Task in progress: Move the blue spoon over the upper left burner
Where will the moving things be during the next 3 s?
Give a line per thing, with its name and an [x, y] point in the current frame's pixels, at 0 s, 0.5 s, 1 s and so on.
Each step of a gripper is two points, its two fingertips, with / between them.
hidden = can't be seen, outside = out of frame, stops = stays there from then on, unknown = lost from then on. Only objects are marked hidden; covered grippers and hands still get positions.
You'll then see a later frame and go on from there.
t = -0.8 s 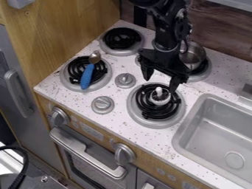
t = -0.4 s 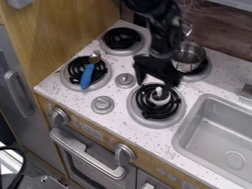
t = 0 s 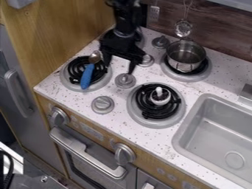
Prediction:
blue-handled spoon: [90, 70] [87, 71] [85, 71] [93, 63] [108, 50] [118, 42] [123, 41]
black robot gripper: [107, 66]/[130, 75] [95, 72]/[114, 77] [83, 78]/[98, 80] [87, 71]/[100, 72] [101, 56]/[113, 58] [110, 48]/[123, 51] [113, 47]/[130, 49]

